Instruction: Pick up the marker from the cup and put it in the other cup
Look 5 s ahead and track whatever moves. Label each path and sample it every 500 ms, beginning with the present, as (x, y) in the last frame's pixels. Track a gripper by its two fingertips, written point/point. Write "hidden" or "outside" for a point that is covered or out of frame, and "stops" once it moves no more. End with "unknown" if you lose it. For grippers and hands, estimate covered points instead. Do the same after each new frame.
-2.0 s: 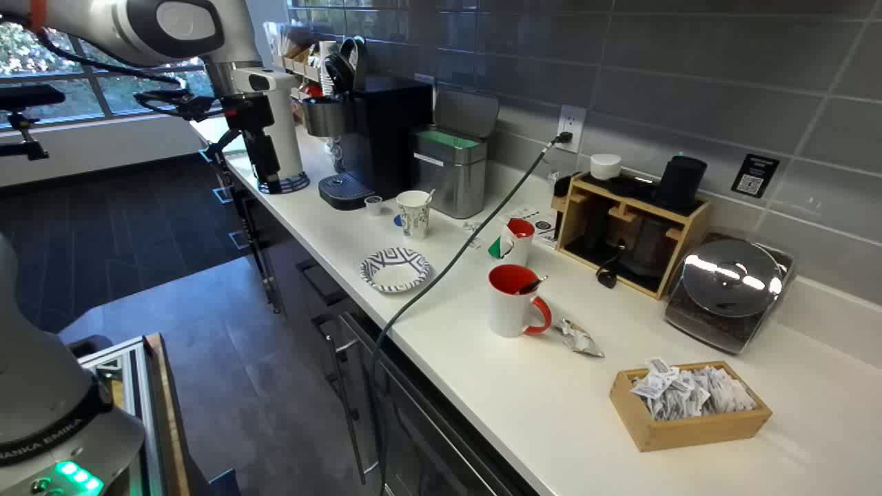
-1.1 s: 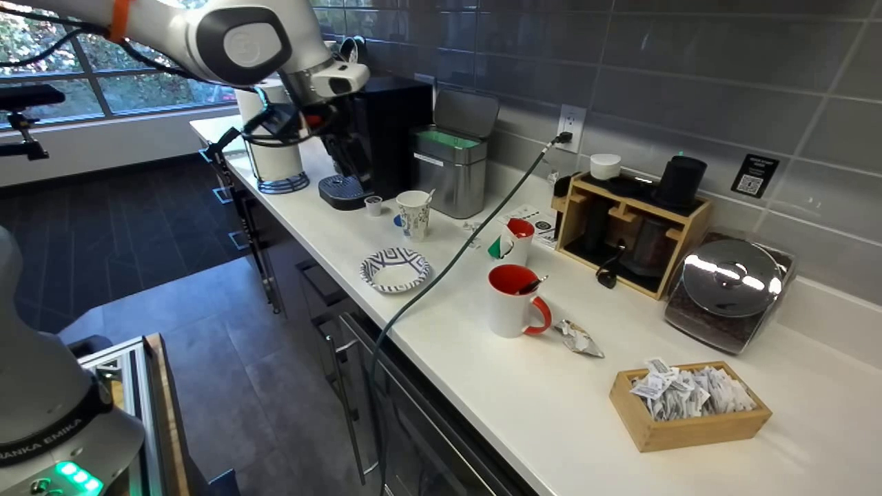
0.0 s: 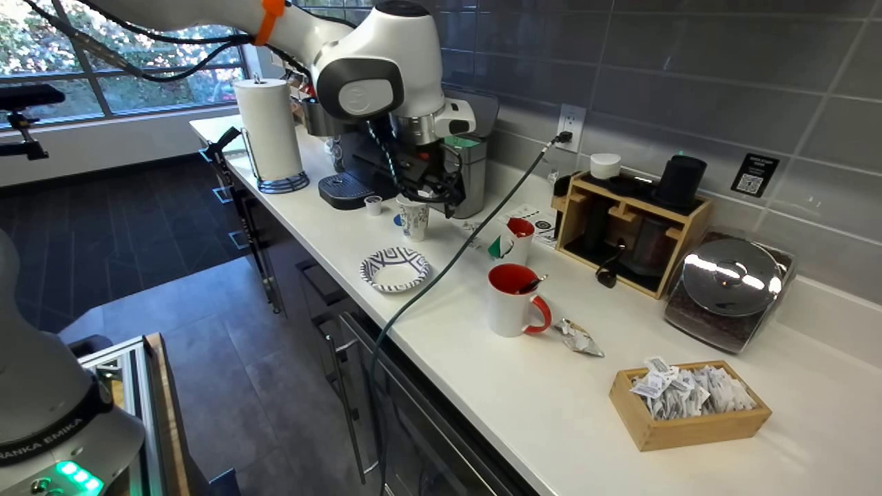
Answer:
gripper: (449, 216)/(415, 201) (489, 237)/(452, 222) (534, 266)/(490, 247) (560, 262)/(515, 241) (560, 268)/(517, 247) (565, 292)/(523, 271) (566, 290)/(522, 268) (550, 280)/(513, 262) (546, 285)/(511, 267) (535, 290)/(517, 280) (532, 290)/(523, 285)

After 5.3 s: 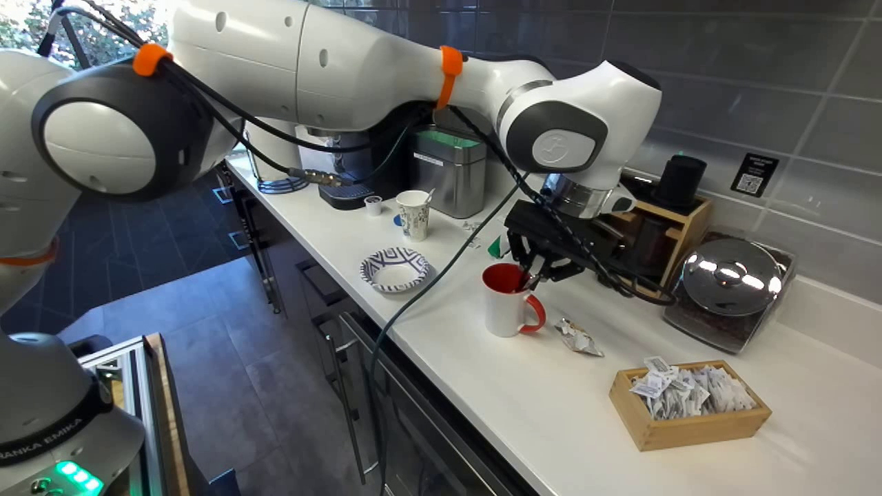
black and grey marker: (520, 292) (521, 286) (522, 281) (522, 281) (523, 280) (529, 269) (542, 238) (482, 209) (415, 182) (396, 168) (402, 145)
gripper: (533, 289)/(524, 284) (536, 283)/(527, 278) (531, 278)/(522, 274) (538, 281)/(513, 270) (531, 282)/(525, 279) (535, 270)/(530, 268) (552, 230)/(546, 229) (513, 200)/(506, 199) (417, 166)/(411, 165) (402, 167)/(396, 166) (407, 131)/(401, 131)

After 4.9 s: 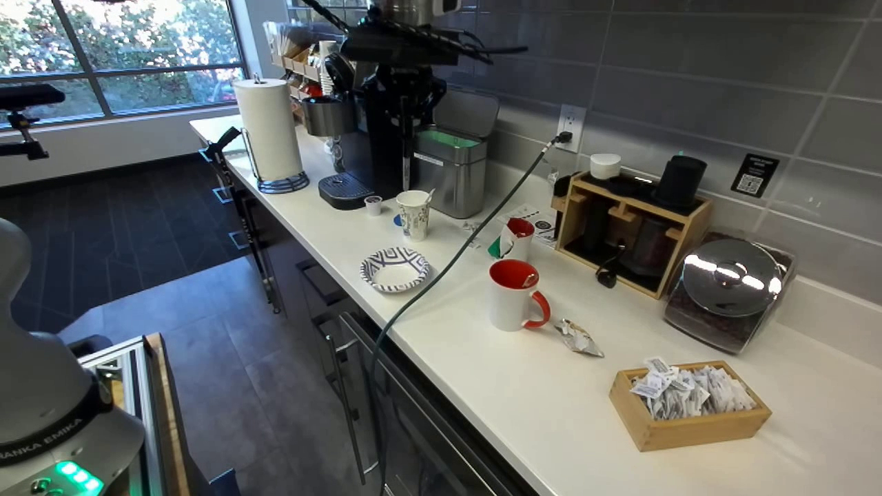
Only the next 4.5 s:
black and grey marker: (407, 149) (375, 119) (368, 122) (378, 143) (389, 154) (398, 166) (407, 181) (418, 196) (440, 217) (459, 237)
patterned paper cup: (413, 215) (413, 215) (413, 215) (413, 215) (413, 215) (413, 215) (413, 215) (419, 213) (435, 218) (445, 229)
gripper: (410, 138)/(404, 138) (375, 103)/(370, 105) (364, 101)/(359, 103) (377, 127)/(373, 129) (388, 141)/(384, 143) (398, 151)/(394, 152) (406, 153)/(402, 155) (416, 147)/(395, 156) (429, 140)/(395, 152) (443, 150)/(400, 156)

